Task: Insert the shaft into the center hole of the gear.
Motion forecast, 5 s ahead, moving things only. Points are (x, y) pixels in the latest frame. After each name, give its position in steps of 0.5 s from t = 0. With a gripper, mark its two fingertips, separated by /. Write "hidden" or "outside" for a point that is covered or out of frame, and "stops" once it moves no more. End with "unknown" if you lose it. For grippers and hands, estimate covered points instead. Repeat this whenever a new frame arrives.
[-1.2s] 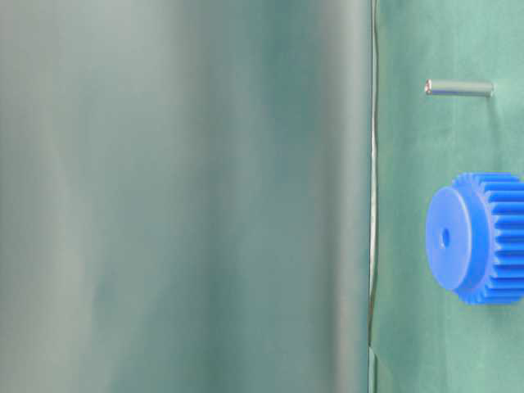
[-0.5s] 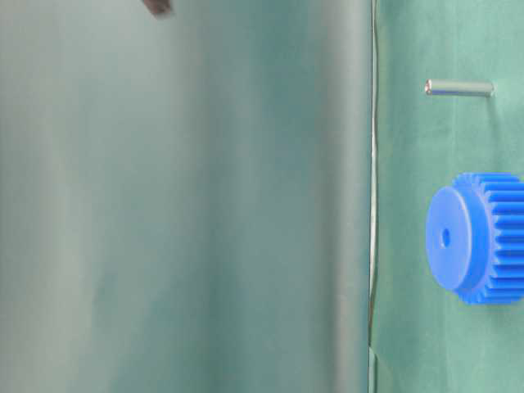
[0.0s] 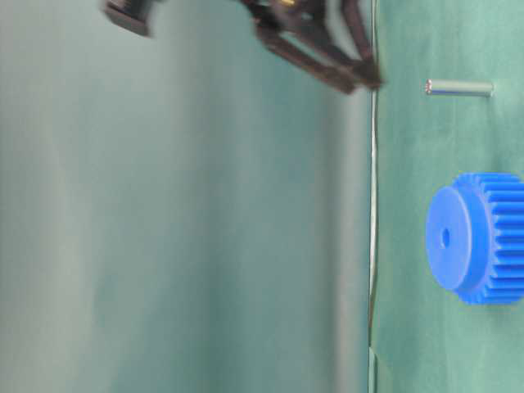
silver metal shaft: (459, 88) (459, 88) (459, 88) (394, 98) (352, 127) (344, 186) (356, 225) (401, 230) (411, 234) (378, 239) (413, 241)
black robot gripper: (377, 86)/(349, 91) (453, 88)/(419, 91) (442, 91)/(431, 91) (375, 101)/(366, 100) (331, 130)/(324, 128) (323, 189)/(317, 186) (335, 228)/(329, 225) (380, 235)/(373, 232) (398, 243)/(390, 239) (365, 246)/(358, 242) (398, 250)/(390, 245)

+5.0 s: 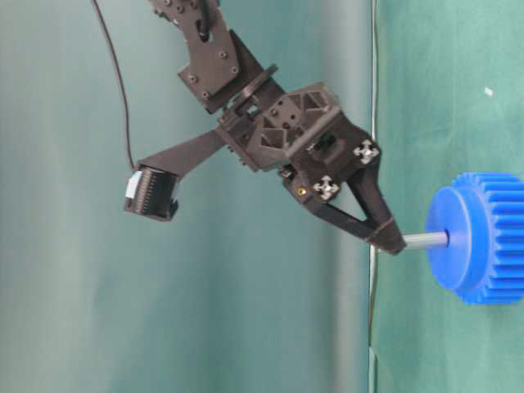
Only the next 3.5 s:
silver metal shaft: (413, 242) (447, 237) (458, 239) (462, 239) stops
black robot gripper: (399, 250)/(391, 245) (435, 244)/(426, 241) (441, 247)/(433, 243) (421, 246)/(408, 241) (344, 223)/(332, 219) (235, 151)/(230, 152) (225, 73)/(218, 83) (242, 48)/(232, 65)

